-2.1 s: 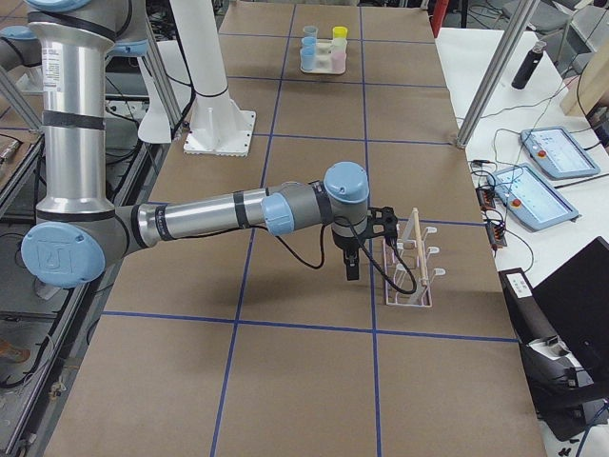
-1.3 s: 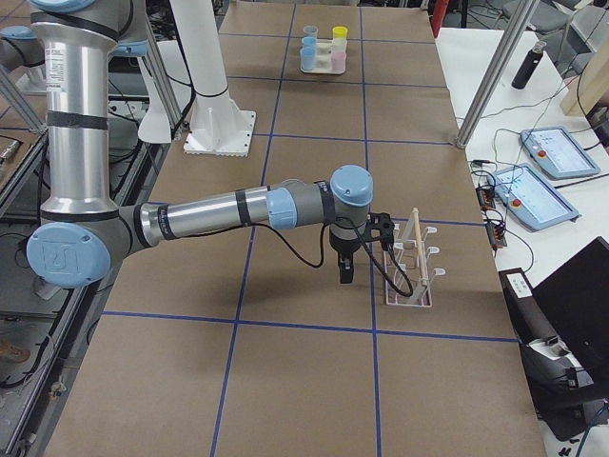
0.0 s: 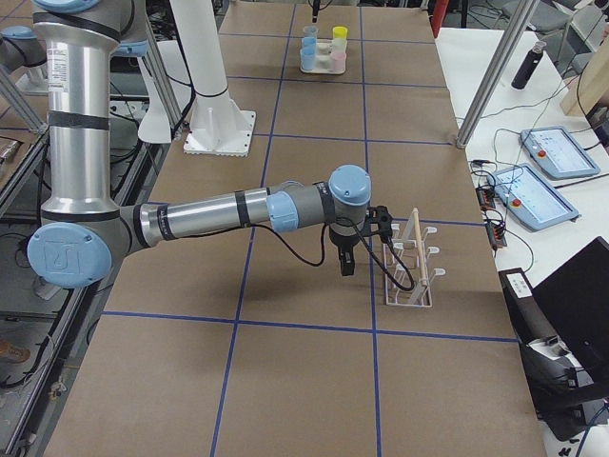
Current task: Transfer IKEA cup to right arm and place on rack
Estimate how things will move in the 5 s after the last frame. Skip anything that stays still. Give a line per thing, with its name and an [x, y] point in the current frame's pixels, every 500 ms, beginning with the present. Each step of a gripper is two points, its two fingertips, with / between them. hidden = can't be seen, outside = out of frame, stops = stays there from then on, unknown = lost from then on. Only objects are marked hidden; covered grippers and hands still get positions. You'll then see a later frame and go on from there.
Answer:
grey cup: [310, 34] [310, 34] [312, 33] [314, 32] [322, 24] [332, 12] [337, 23] [340, 44] [343, 60] [349, 59] [355, 58]
robot's left gripper: [317, 12]/[315, 20] [316, 19]/[314, 27] [314, 24]/[312, 30] [312, 28]/[312, 29] [322, 13]/[322, 13] [333, 3]/[333, 3] [340, 2]/[340, 2] [342, 28]/[342, 28] [336, 58]/[336, 58] [344, 66]/[345, 66] [352, 64]/[353, 64]
robot's right gripper: [340, 241]/[344, 271] [339, 240]/[344, 270] [339, 240]/[344, 270] [340, 239]/[345, 269] [347, 228]/[352, 256] [351, 210]/[353, 237] [357, 186]/[356, 212] [359, 158]/[356, 182] [359, 131]/[355, 155] [362, 112]/[355, 137] [366, 99]/[356, 125]

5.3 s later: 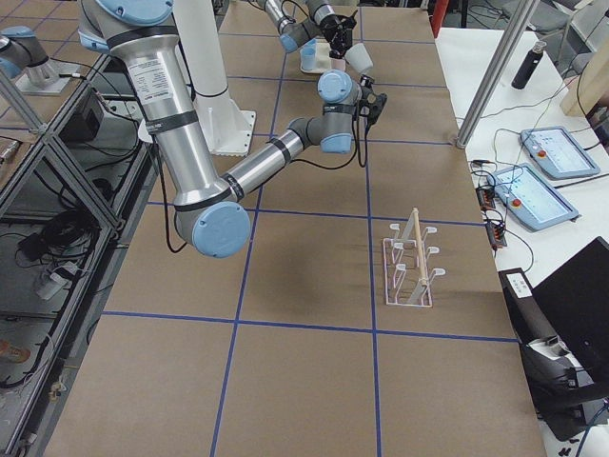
grey cup: [359, 58] [351, 57] [344, 56] [340, 56] [337, 56] [340, 59] [348, 65] [364, 98] [394, 185] [404, 219] [403, 227]
robot's left gripper: [350, 65]/[351, 64] [342, 67]/[342, 66] [338, 66]/[338, 66] [335, 66]/[335, 65] [329, 67]/[329, 67] [326, 68]/[327, 67] [325, 73]/[334, 57] [339, 74]/[349, 53] [348, 80]/[354, 66] [352, 85]/[357, 75] [352, 85]/[357, 76]
robot's right gripper: [369, 92]/[357, 118] [361, 75]/[348, 99] [351, 61]/[339, 85] [349, 55]/[337, 78] [350, 54]/[338, 77] [348, 56]/[338, 74] [351, 56]/[343, 72] [379, 94]/[373, 112] [405, 175]/[403, 195] [411, 214]/[412, 235] [410, 218]/[410, 239]

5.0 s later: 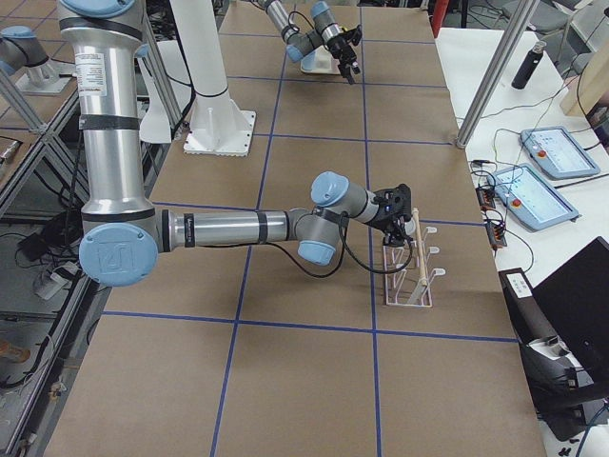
grey cup: [403, 227] [401, 228] [399, 230] [396, 232] [394, 233] stops
yellow cup: hidden hidden hidden [340, 35] [340, 35] [340, 35] [340, 35] [340, 35] [343, 28] [347, 21] [352, 21]
robot's left gripper: [352, 85]/[357, 76] [352, 84]/[357, 75] [356, 81]/[360, 72] [370, 54]/[373, 51] [366, 28]/[366, 31] [350, 17]/[347, 25] [342, 19]/[340, 27] [343, 23]/[341, 30] [340, 30]/[340, 30] [344, 20]/[344, 20] [359, 4]/[359, 4]
robot's right gripper: [410, 218]/[410, 239] [407, 214]/[407, 234] [401, 216]/[402, 239] [399, 210]/[401, 237] [397, 200]/[400, 227] [392, 192]/[394, 219] [388, 190]/[392, 217] [386, 187]/[389, 214] [375, 162]/[377, 189] [369, 120]/[365, 147] [359, 92]/[351, 118]

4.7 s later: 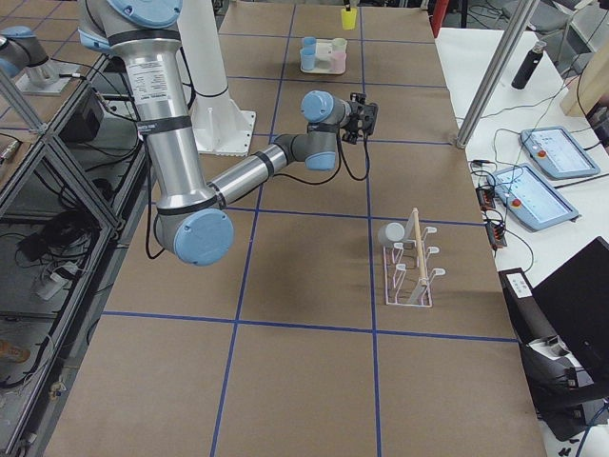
yellow cup: [348, 18] [356, 24] [363, 30] [362, 34] [353, 37] [343, 39] [339, 39] [343, 39] [351, 70] [365, 103] [375, 130]
robot's left gripper: [351, 11]/[351, 11] [365, 4]/[365, 4] [367, 25]/[368, 25] [354, 42]/[354, 42] [336, 49]/[337, 48] [333, 51]/[333, 50] [331, 53]/[333, 49] [336, 50]/[347, 30] [362, 24]/[370, 10] [368, 13]/[369, 11] [362, 12]/[361, 18]
robot's right gripper: [365, 106]/[359, 133] [355, 81]/[345, 105] [341, 56]/[330, 79] [345, 47]/[333, 68] [348, 43]/[334, 63] [349, 42]/[335, 61] [348, 44]/[337, 58] [352, 43]/[342, 56] [360, 69]/[354, 85] [373, 103]/[370, 120] [383, 119]/[382, 137]

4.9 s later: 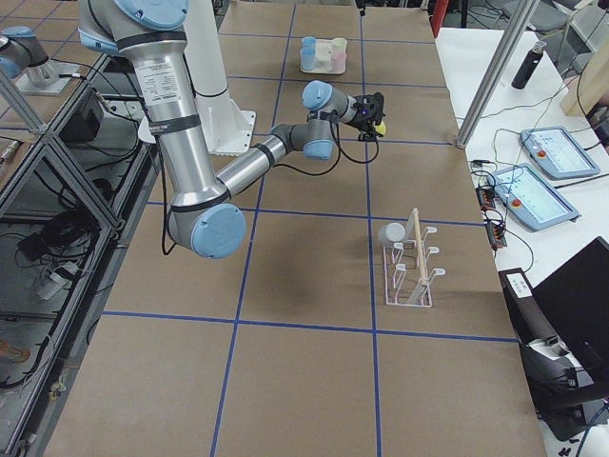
yellow cup: [375, 127] [374, 139] [374, 152] [375, 175] [377, 200] [383, 216] [389, 230] [395, 244] [395, 253] stops
cream white cup: [339, 47] [339, 47] [339, 47] [339, 47] [339, 47] [346, 39] [354, 31] [363, 22] [373, 15] [380, 21] [377, 35]
robot's left gripper: [366, 10]/[365, 15] [352, 19]/[351, 27] [343, 31]/[342, 37] [338, 39]/[338, 44] [339, 43]/[339, 43] [351, 31]/[351, 31] [359, 20]/[359, 20] [362, 16]/[362, 16] [369, 12]/[370, 12] [376, 18]/[376, 18] [374, 38]/[375, 38]
robot's right gripper: [382, 117]/[380, 135] [383, 127]/[382, 143] [383, 139]/[382, 156] [384, 156]/[382, 173] [386, 184]/[384, 201] [396, 217]/[395, 233] [400, 228]/[399, 245] [407, 232]/[405, 249] [412, 238]/[410, 255] [415, 214]/[413, 239] [405, 162]/[398, 189]

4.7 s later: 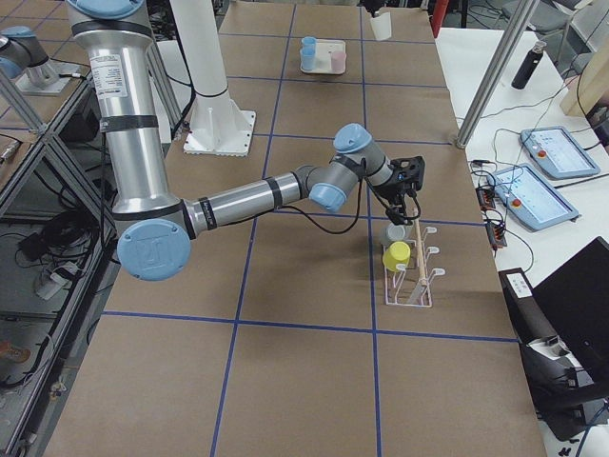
cream white cup: [382, 27] [372, 42] [365, 52] [360, 49] [356, 47] [353, 47] [350, 48] [347, 49] [357, 66] [371, 89] [384, 112]
robot's left gripper: [376, 26]/[376, 26] [368, 50]/[369, 50] [355, 59]/[356, 59] [349, 58]/[349, 57] [346, 56]/[346, 55] [344, 57]/[344, 56] [341, 58]/[342, 57] [337, 60]/[337, 59] [334, 64]/[346, 46] [349, 58]/[356, 45] [348, 29]/[350, 30]
robot's right gripper: [412, 192]/[408, 218] [402, 136]/[392, 164] [391, 89]/[376, 116] [384, 66]/[367, 90] [373, 57]/[356, 79] [365, 51]/[348, 72] [362, 46]/[346, 67] [362, 45]/[347, 64] [361, 46]/[350, 61] [374, 66]/[364, 84] [393, 103]/[386, 123]

